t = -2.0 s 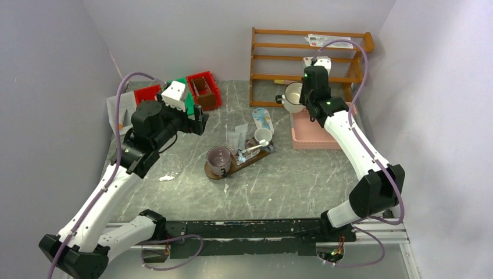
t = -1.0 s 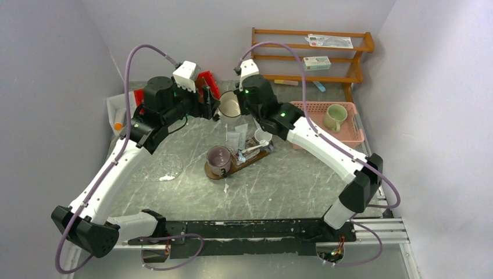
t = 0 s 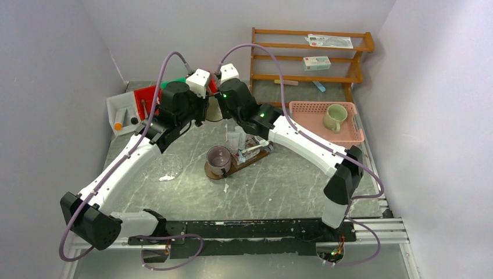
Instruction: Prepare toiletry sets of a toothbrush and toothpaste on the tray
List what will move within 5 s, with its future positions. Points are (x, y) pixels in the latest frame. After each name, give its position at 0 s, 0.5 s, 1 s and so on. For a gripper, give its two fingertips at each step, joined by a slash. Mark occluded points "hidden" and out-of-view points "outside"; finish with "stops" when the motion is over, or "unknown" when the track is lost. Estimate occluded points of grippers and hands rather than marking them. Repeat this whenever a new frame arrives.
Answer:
white enamel mug with black rim: (213, 109) (205, 115) (194, 122) (169, 126) (149, 138) (133, 147) (126, 158) (126, 161) stops
robot's left gripper: (204, 102)/(209, 104) (201, 106)/(202, 106) (185, 115)/(186, 115) (159, 122)/(160, 122) (137, 132)/(138, 132) (120, 140)/(121, 140) (113, 157)/(114, 157) (106, 155)/(114, 154) (102, 148)/(115, 147) (113, 144)/(124, 142) (123, 142)/(129, 140)
robot's right gripper: (222, 104)/(223, 103) (218, 108)/(220, 107) (211, 102)/(222, 98) (237, 118)/(256, 112) (255, 137)/(278, 130) (261, 138)/(283, 131) (260, 140)/(282, 132) stops

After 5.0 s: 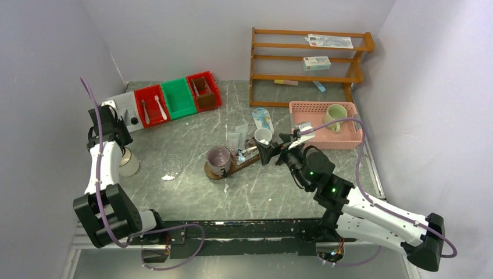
robot's left gripper: (120, 141)/(127, 139) (128, 148)/(132, 145) (118, 146)/(127, 142) (121, 153)/(126, 150) (124, 152)/(124, 152) (120, 152)/(120, 152) (118, 158)/(118, 157) (117, 156)/(118, 155) (116, 156)/(117, 152) (112, 152)/(116, 141) (120, 129)/(136, 116)
robot's right gripper: (257, 142)/(279, 133) (256, 142)/(278, 134) (256, 142)/(278, 134) (255, 142)/(278, 134) (254, 141)/(277, 134) (253, 142)/(276, 134) (252, 142)/(275, 134) (252, 141)/(275, 134) (252, 141)/(276, 134) (255, 137)/(279, 130) (265, 126)/(291, 119)

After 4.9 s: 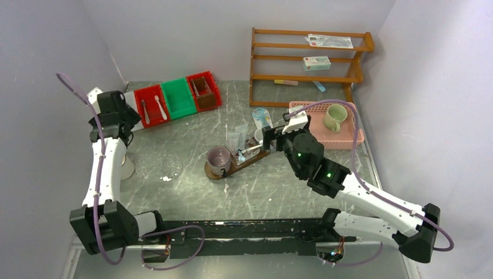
light green mug: (335, 117) (335, 117) (335, 117) (335, 117) (334, 117) (331, 115) (327, 112) (316, 107) (289, 98) (259, 94) (234, 100)
robot's left gripper: (117, 131)/(132, 118) (141, 118)/(167, 113) (142, 124)/(168, 120) (151, 126)/(177, 126) (152, 127)/(178, 127) (152, 127)/(178, 127) (152, 127)/(178, 126) (159, 123)/(184, 123) (178, 109)/(202, 109) (197, 103)/(220, 104) (207, 97)/(228, 99)
robot's right gripper: (263, 128)/(289, 121) (288, 107)/(315, 105) (310, 98)/(335, 101) (337, 95)/(359, 104) (343, 103)/(357, 109) (341, 116)/(346, 117) (342, 116)/(344, 117) (329, 110)/(331, 110) (300, 95)/(302, 95) (267, 90)/(269, 90) (241, 96)/(244, 95)

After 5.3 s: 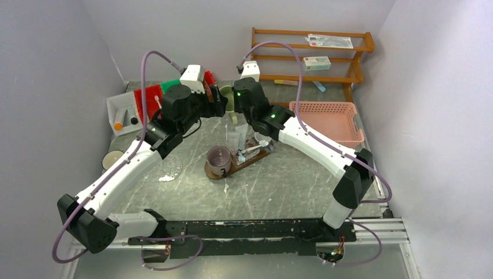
light green mug: (230, 101) (223, 103) (217, 106) (213, 107) (200, 112) (182, 122) (176, 139) (172, 158) (169, 160) (165, 159) (165, 157)
robot's left gripper: (208, 97)/(227, 99) (207, 98)/(214, 99) (205, 102)/(208, 102) (204, 104)/(204, 104) (192, 106)/(192, 106) (169, 113)/(170, 113) (169, 131)/(169, 131) (163, 147)/(164, 148) (163, 147)/(166, 150) (157, 144)/(164, 150) (148, 128)/(161, 133)
robot's right gripper: (237, 96)/(239, 96) (228, 100)/(231, 99) (224, 103)/(227, 103) (222, 104)/(224, 104) (206, 101)/(219, 100) (222, 115)/(243, 110) (252, 132)/(273, 126) (262, 134)/(283, 128) stops

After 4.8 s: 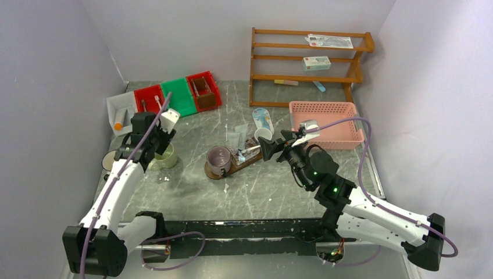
light green mug: (165, 157) (164, 158) (164, 158) (160, 160) (157, 165) stops
robot's left gripper: (148, 135)/(161, 142) (157, 138)/(170, 139) (169, 149)/(175, 148) (167, 150)/(168, 150) (164, 153)/(165, 153) (165, 156)/(166, 155) (163, 156)/(165, 155) (157, 150)/(164, 144) (153, 134)/(168, 123) (166, 121)/(181, 111) (184, 91)/(196, 85)
robot's right gripper: (259, 136)/(281, 130) (257, 137)/(279, 131) (257, 138)/(279, 131) (257, 137)/(279, 131) (256, 138)/(279, 131) (257, 137)/(279, 131) (257, 137)/(279, 131) (256, 138)/(278, 132) (258, 137)/(281, 131) (267, 133)/(292, 129) (266, 133)/(292, 129)

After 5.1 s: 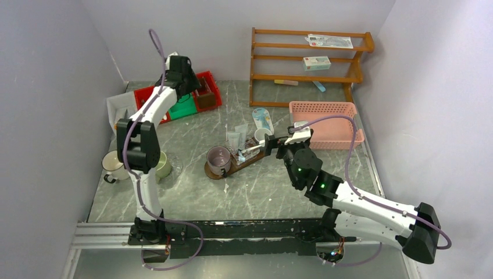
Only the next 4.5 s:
brown wooden holder: (203, 92) (202, 92) (202, 92) (205, 92) (205, 92) (200, 91) (195, 90) (191, 102) (198, 105) (202, 106)
robot's left gripper: (187, 91)/(199, 86) (199, 89)/(205, 87) (194, 87)/(202, 84) (196, 90)/(204, 87) (203, 94)/(203, 93) (200, 86)/(200, 86) (192, 84)/(193, 84) (183, 102)/(184, 102) (190, 104)/(191, 104) (191, 103)/(192, 103)
robot's right gripper: (266, 133)/(291, 129) (266, 132)/(292, 128) (264, 132)/(289, 128) (264, 133)/(289, 129) (264, 133)/(289, 129) (265, 132)/(290, 127) (245, 120)/(271, 107) (214, 99)/(237, 94) (203, 98)/(222, 100) (199, 101)/(212, 103)

